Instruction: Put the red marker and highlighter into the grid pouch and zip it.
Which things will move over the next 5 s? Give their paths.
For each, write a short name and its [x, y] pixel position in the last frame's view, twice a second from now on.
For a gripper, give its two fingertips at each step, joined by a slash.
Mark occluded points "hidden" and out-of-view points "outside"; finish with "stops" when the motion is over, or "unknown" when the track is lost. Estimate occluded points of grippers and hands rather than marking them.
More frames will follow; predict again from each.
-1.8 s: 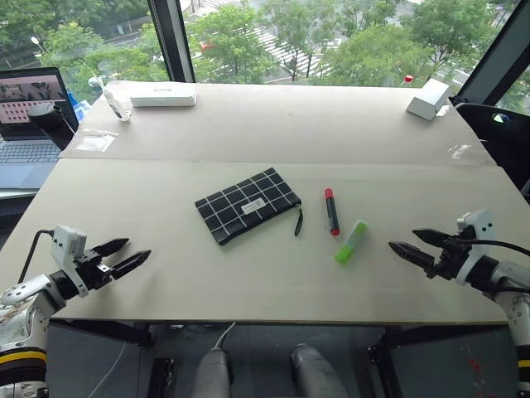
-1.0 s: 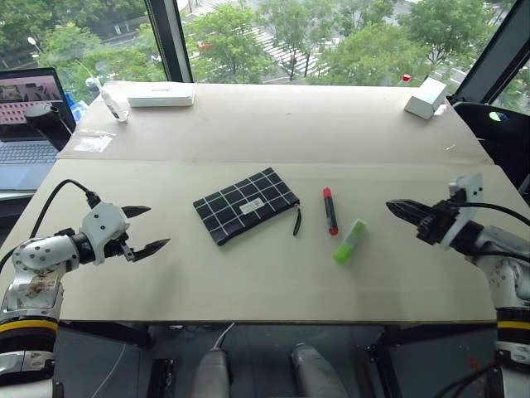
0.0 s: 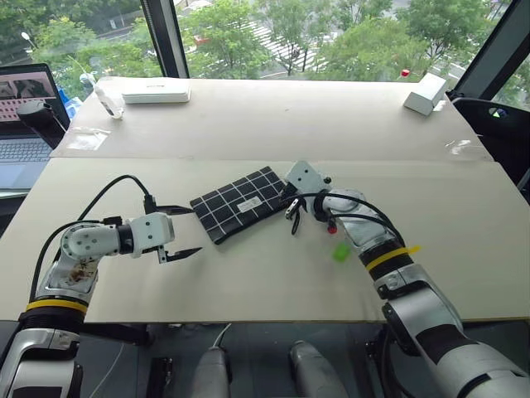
black grid pouch: [243, 204] [244, 206] [247, 205] [249, 203] [248, 200] [245, 197] [251, 193] [255, 192] [257, 193] [259, 194] [266, 196]
left gripper: [195, 211]/[203, 247] [206, 212]/[212, 249] [220, 204]/[224, 239] [231, 207]/[232, 229] [233, 220]/[233, 223] [231, 218]/[231, 222] [235, 211]/[236, 215] [237, 207]/[239, 211] [240, 207]/[241, 211] [242, 207]/[243, 211] [247, 207]/[248, 211]
right gripper: [279, 200]/[282, 197] [277, 212]/[280, 208] [277, 213]/[280, 209] [278, 213]/[282, 209] [279, 206]/[285, 200] [285, 184]/[298, 176] [301, 189]/[316, 181] [306, 194]/[322, 186] [292, 199]/[303, 193] [278, 203]/[284, 200] [251, 214]/[255, 212]

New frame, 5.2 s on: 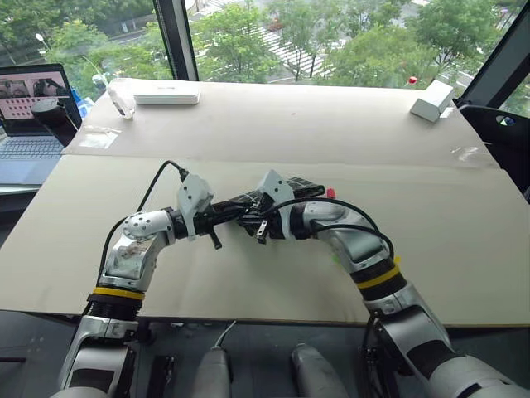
black grid pouch: [271, 197] [270, 191] [269, 187] [269, 185] [270, 184] [269, 185] [267, 185] [267, 185] stops
green highlighter: [354, 242] hidden [358, 244] [358, 244] [358, 244] [356, 244] [355, 245] [364, 239] [392, 164] [365, 171] [338, 179]
right gripper: [237, 221]/[240, 218] [271, 220]/[282, 217] [325, 218]/[346, 214] [348, 228]/[374, 226] [348, 246]/[373, 245] [345, 248]/[367, 246] [344, 250]/[362, 248] [359, 251]/[370, 250] [393, 179]/[402, 175] [371, 178]/[376, 174] [349, 178]/[350, 173]

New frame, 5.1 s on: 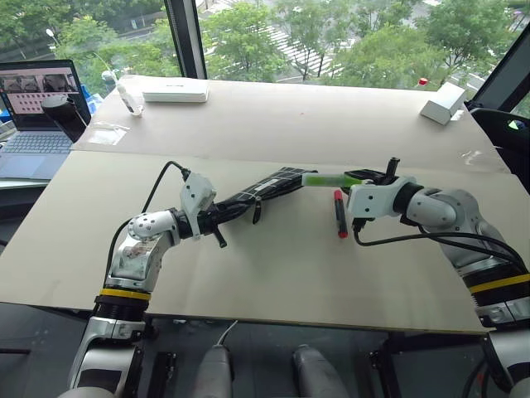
black grid pouch: [264, 188] [266, 187] [268, 188] [271, 190] [271, 192] [271, 192] stops
red marker: [340, 214] [340, 214] [340, 214] [340, 214] [340, 214] [340, 214] [344, 214] [348, 210] [352, 175] [339, 175] hidden
green highlighter: [332, 180] [333, 176] [294, 187] [280, 192] [280, 194] hidden hidden hidden hidden hidden hidden
left gripper: [248, 203]/[249, 207] [251, 201]/[253, 205] [253, 202]/[255, 206] [254, 202]/[256, 206] [254, 204]/[255, 208] [253, 204]/[254, 209] [255, 204]/[256, 209] stops
right gripper: [344, 177]/[344, 172] [344, 173]/[344, 168] [304, 184]/[304, 176] [282, 189]/[282, 181] [301, 200]/[311, 179] [334, 203]/[347, 188] [334, 214]/[352, 208] [342, 214]/[354, 210] [352, 180]/[358, 174] [344, 178]/[346, 170] [322, 195]/[325, 182]

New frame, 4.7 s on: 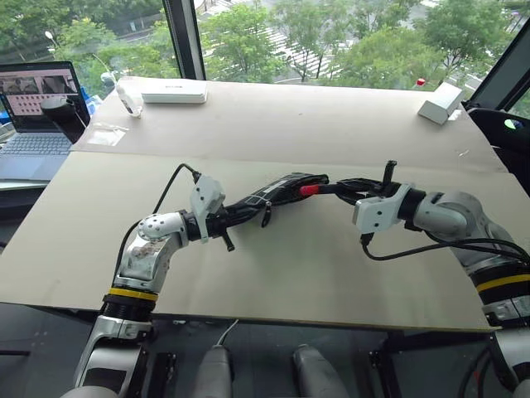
black grid pouch: [275, 192] [276, 193] [277, 194] [278, 194] [284, 195] [294, 199] [295, 201] [297, 202] [299, 202] [303, 204] [312, 211]
left gripper: [258, 207]/[259, 211] [258, 206]/[260, 210] [258, 205]/[260, 210] [259, 205]/[260, 209] [264, 206]/[266, 210] [272, 209]/[274, 213] [272, 212]/[274, 216] [275, 214]/[276, 218] [277, 215]/[278, 219] [280, 216]/[281, 220] [290, 219]/[290, 224]
right gripper: [335, 192]/[336, 183] [313, 198]/[317, 181] [290, 204]/[297, 179] [296, 210]/[306, 183] [307, 222]/[321, 201] [276, 234]/[292, 217] [269, 225]/[273, 221] [291, 221]/[295, 218] [333, 211]/[336, 207] [354, 225]/[364, 216] [372, 249]/[386, 233]

